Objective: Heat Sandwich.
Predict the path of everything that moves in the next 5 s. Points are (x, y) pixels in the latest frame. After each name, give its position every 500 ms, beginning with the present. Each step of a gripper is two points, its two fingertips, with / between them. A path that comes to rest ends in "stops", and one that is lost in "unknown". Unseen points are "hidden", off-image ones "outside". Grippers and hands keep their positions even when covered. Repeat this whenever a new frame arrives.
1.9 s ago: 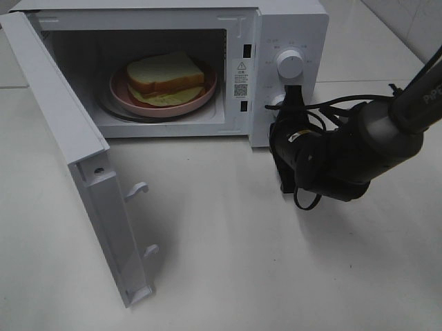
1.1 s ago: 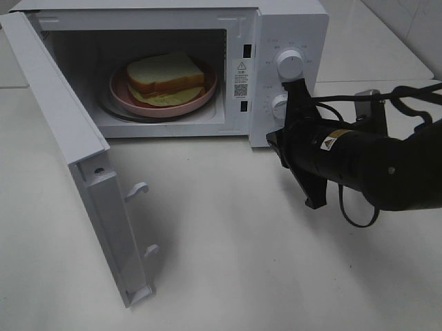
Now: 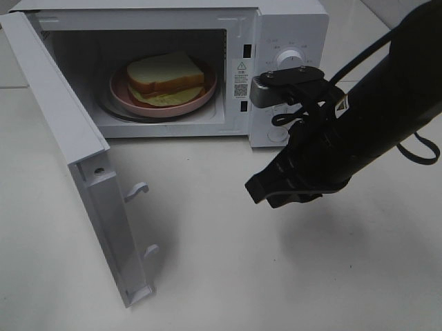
right gripper: (249, 189)/(271, 202) (292, 193)/(310, 191) (321, 197)/(335, 181) (307, 198)/(321, 174) (270, 171)/(281, 147) (238, 156)/(247, 133) (210, 144)/(217, 121) (193, 137)/(199, 113) (184, 134)/(189, 110) (180, 133)/(183, 107) (174, 129)/(176, 103)

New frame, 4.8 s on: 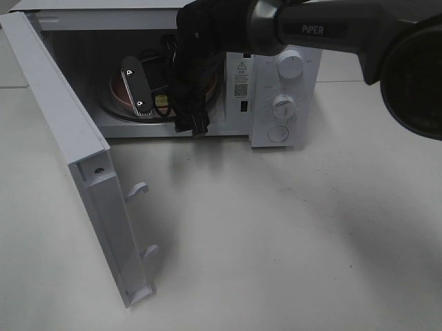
pink plate with sandwich: (164, 87) (164, 87) (163, 87) (162, 86) (160, 85) (151, 88) (158, 90) (155, 90) (153, 90) (161, 98) (181, 110)
right gripper: (176, 128)/(179, 103) (171, 130)/(174, 104) (166, 127)/(168, 107) (163, 119)/(165, 110) (163, 119)/(164, 111) (162, 121)/(164, 113) (177, 125)/(178, 116) (182, 127)/(184, 118) (188, 129)/(189, 120) (198, 145)/(200, 133) (219, 163)/(222, 150)

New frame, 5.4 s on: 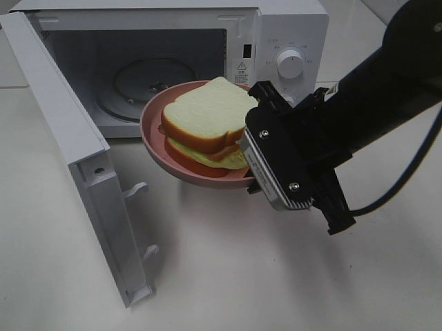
pink plate with sandwich: (211, 133) (254, 145) (297, 151) (339, 148) (378, 145) (401, 145) (424, 144) (441, 143) (441, 169) (441, 192) (441, 195)
right gripper: (249, 189)/(251, 175) (292, 210)/(291, 195) (334, 222)/(330, 208) (371, 218)/(368, 204) (403, 214)/(402, 200) (417, 208)/(416, 195) (431, 202)/(431, 189) (441, 195)/(441, 183) (441, 201)/(441, 190) (423, 214)/(426, 203) (413, 214)/(417, 204)

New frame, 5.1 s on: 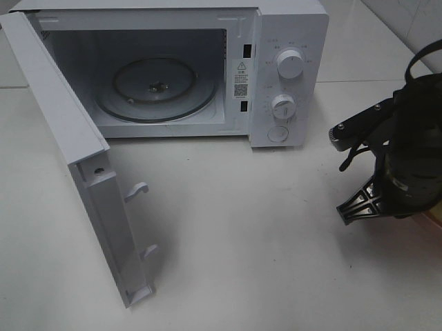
pink plate with sandwich: (441, 195) (441, 205) stops
right gripper: (411, 214)/(416, 204) (401, 220)/(407, 211) (401, 222)/(409, 212) (390, 225)/(413, 212) (380, 229)/(417, 211) (375, 228)/(420, 207) (381, 216)/(422, 196) (390, 201)/(426, 193) (399, 191)/(432, 197) outside outside

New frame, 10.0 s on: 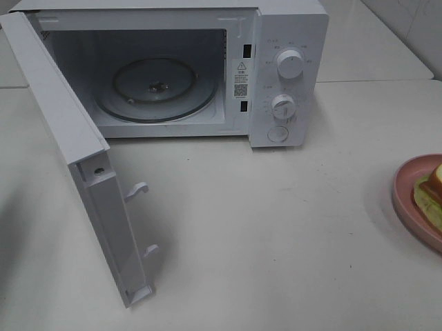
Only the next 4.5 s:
white microwave door: (76, 152) (76, 152) (84, 144) (123, 108) (139, 90) (139, 85) (139, 82) stops
left gripper: outside outside (27, 93)/(33, 131) (73, 87)/(84, 123) (118, 76)/(136, 111) (157, 62)/(180, 94) (190, 56)/(213, 87) (212, 57)/(235, 87) (216, 72)/(235, 100) (211, 105)/(221, 128)

